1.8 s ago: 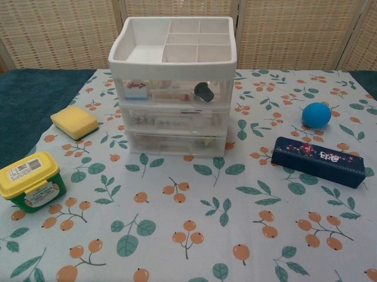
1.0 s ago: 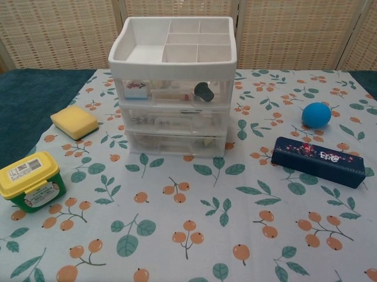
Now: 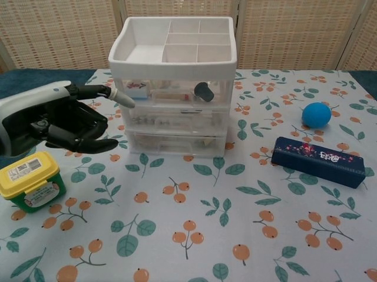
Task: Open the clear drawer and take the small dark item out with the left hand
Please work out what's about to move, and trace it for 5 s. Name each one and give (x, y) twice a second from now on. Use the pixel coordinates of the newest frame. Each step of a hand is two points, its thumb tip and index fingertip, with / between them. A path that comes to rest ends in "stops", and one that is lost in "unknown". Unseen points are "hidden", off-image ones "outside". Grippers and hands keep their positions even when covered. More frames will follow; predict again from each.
small dark coffee capsule: (204, 92) (204, 92) (204, 92) (205, 91) (206, 91) (207, 90) (210, 92) (212, 97) stops
clear plastic drawer: (175, 81) (175, 81) (175, 81) (175, 81) (176, 80) (177, 80) (179, 81) (180, 86) stops
left robot hand: (117, 143)/(133, 105) (164, 139)/(164, 105) (187, 127)/(178, 102) (194, 116)/(185, 99) (199, 107)/(190, 96) (198, 103)/(193, 96) (198, 104)/(195, 97) (198, 112)/(196, 104) (197, 122)/(191, 106) (168, 135)/(177, 109) (119, 126)/(135, 77)

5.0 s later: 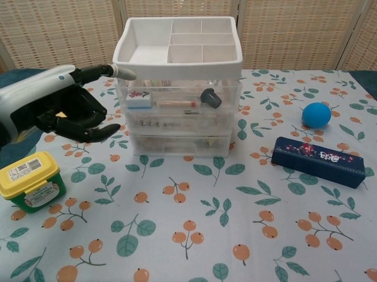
small dark coffee capsule: (211, 98) (211, 98) (211, 98) (211, 103) (211, 115) (212, 126) (213, 131) stops
clear plastic drawer: (179, 88) (179, 88) (179, 88) (179, 92) (178, 103) (177, 112) (176, 117) stops
left robot hand: (119, 126)/(135, 77) (127, 122)/(141, 79) (135, 123)/(148, 84) (137, 128)/(151, 99) (133, 137)/(149, 115) (128, 146)/(147, 124) (126, 151)/(149, 124) (118, 141)/(145, 108) (114, 104)/(143, 78) (126, 86)/(155, 69) (151, 95)/(183, 82)

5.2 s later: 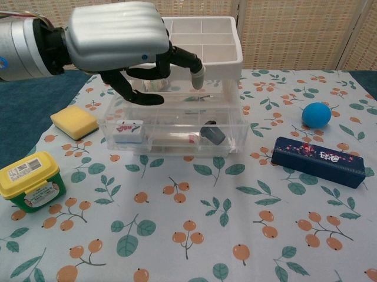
small dark coffee capsule: (213, 133) (213, 133) (213, 133) (213, 133) (213, 133) (211, 133) (203, 130) (201, 129) (193, 113) (151, 87) (87, 78)
left robot hand: (163, 100)/(197, 88) (181, 115)/(224, 106) (187, 122)/(229, 116) (189, 125)/(230, 120) (191, 129)/(227, 125) (193, 131)/(219, 127) (193, 131)/(212, 126) (193, 130)/(209, 126) (185, 117)/(202, 111) (144, 95)/(161, 85) (82, 89)/(97, 76)

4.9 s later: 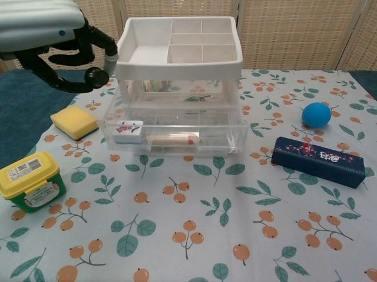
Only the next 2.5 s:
small dark coffee capsule: (97, 78) (48, 79) (27, 100) (60, 126) (81, 146) (88, 156)
left robot hand: (91, 88)/(107, 76) (45, 91)/(57, 79) (24, 110)/(35, 99) (55, 135)/(66, 122) (65, 144)/(86, 119) (62, 143)/(94, 107)

